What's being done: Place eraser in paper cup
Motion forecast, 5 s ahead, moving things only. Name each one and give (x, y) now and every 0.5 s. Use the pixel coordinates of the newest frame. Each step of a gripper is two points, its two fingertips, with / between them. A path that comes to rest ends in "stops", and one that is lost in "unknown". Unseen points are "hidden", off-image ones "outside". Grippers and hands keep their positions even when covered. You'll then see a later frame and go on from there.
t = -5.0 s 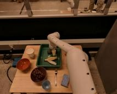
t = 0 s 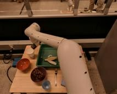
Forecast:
black eraser: (34, 46) (33, 47) (33, 47) (33, 48) (33, 48) (32, 48) (33, 48) (32, 48) (31, 47) (29, 46) (29, 46)
robot's right gripper: (35, 45)/(34, 44) (34, 46)/(33, 45) (34, 46)/(33, 46) (34, 47)/(32, 46) (33, 47)/(32, 46) (34, 47)/(32, 46) (34, 47)/(32, 46) (34, 47)/(32, 46) (32, 46)/(31, 45) (30, 46)/(29, 45) (30, 46)/(28, 45)

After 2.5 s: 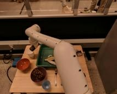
black eraser: (32, 48) (33, 48) (32, 48) (31, 47) (29, 46) (29, 46) (27, 47) (26, 48) (25, 48) (26, 48) (26, 48)
robot's right gripper: (34, 47)/(32, 46) (34, 47)/(32, 46) (34, 47)/(32, 46) (32, 46)/(31, 45) (30, 46)/(29, 45) (30, 46)/(28, 45) (28, 46)/(27, 45) (27, 47)/(26, 46) (27, 48)/(25, 47) (29, 50)/(24, 47) (32, 51)/(23, 44)

